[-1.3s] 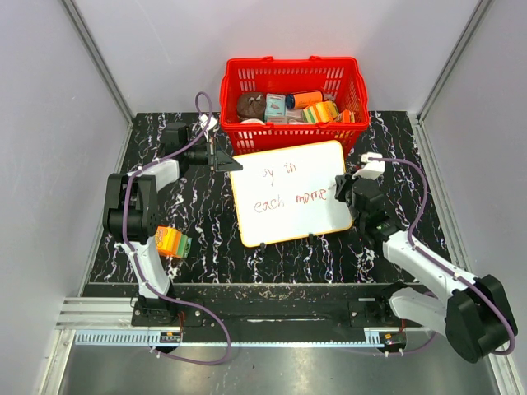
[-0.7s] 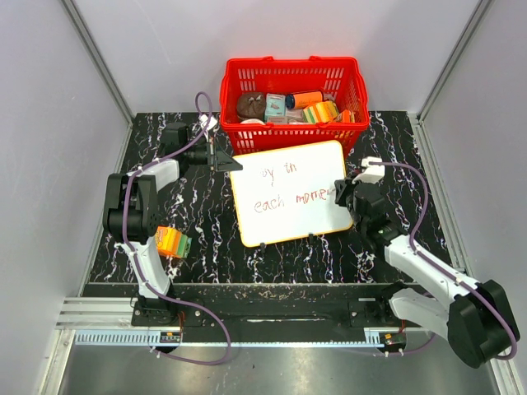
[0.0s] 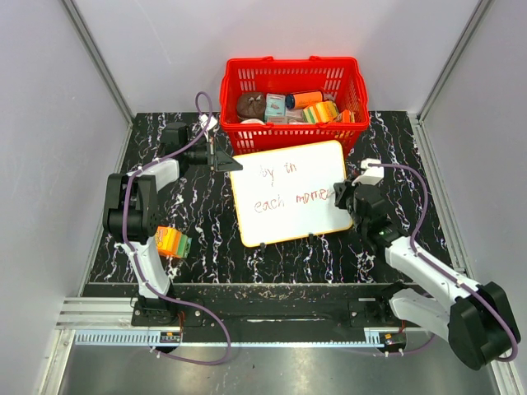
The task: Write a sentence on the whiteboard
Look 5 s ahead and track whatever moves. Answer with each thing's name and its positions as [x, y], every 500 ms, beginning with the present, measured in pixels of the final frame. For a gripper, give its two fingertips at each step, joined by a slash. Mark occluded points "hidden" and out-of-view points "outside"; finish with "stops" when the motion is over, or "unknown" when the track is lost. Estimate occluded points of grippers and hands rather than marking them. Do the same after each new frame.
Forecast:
red and white marker: [345, 186] [344, 180] [346, 179] [347, 181] [349, 186] [348, 180] stops
robot's right gripper: [338, 185]/[339, 185] [338, 180]/[339, 180] [341, 178]/[342, 178] [343, 180]/[344, 180] [344, 186]/[345, 186] [344, 177]/[345, 177] [343, 177]/[344, 178] [349, 176]/[351, 176] stops

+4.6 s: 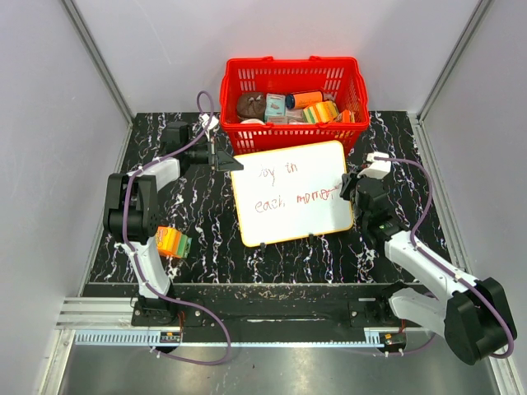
red and white marker: [351, 178] [351, 177] [352, 181] [353, 185] [356, 187] [359, 185] [355, 190] [350, 195] [333, 246] [331, 260] [322, 248]
robot's left gripper: [243, 167]/[244, 167] [244, 167]/[244, 167] [244, 167]/[244, 167] [244, 167]/[244, 167] [244, 167]/[244, 167] [244, 167]/[244, 167] [245, 169]/[250, 174] [213, 156]/[232, 163] [188, 172]/[211, 171] [184, 180]/[207, 177] [186, 181]/[209, 178]
robot's right gripper: [347, 175]/[348, 175] [347, 174]/[348, 174] [347, 179]/[348, 179] [348, 184]/[349, 185] [351, 187]/[352, 187] [354, 185]/[355, 185] [354, 180]/[355, 180] [346, 192]/[347, 192] [330, 245]/[331, 246] [330, 259]/[335, 266] [329, 245]/[343, 262]

